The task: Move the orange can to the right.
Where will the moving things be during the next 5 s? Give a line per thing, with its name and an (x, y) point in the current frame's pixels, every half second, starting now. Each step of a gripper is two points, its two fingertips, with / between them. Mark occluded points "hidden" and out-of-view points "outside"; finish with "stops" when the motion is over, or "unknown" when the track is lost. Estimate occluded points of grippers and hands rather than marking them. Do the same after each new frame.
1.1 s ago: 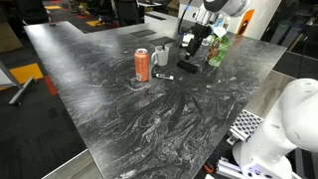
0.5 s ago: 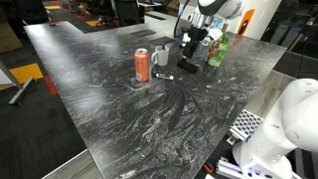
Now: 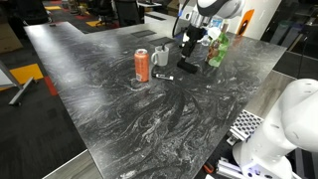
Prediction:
orange can: (142, 65) (142, 65) (142, 65) (142, 65) (141, 64) (138, 63) (135, 62) (142, 48) (149, 33) (165, 26) (185, 31)
gripper: (188, 56)/(183, 61) (170, 53)/(168, 63) (160, 51)/(157, 61) (156, 57)/(155, 67) (148, 54)/(149, 65) (139, 57)/(140, 67) (136, 57)/(136, 65) (139, 52)/(138, 61) (147, 31)/(144, 40) (168, 16)/(163, 23) (191, 28)/(185, 32)

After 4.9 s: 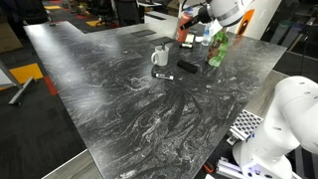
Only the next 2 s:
orange can: (184, 27) (189, 41) (186, 47) (183, 46) (181, 46)
gripper: (188, 23)/(182, 28) (194, 39)/(188, 41) (190, 45)/(184, 48) (188, 43)/(179, 47) (187, 42)/(178, 47)

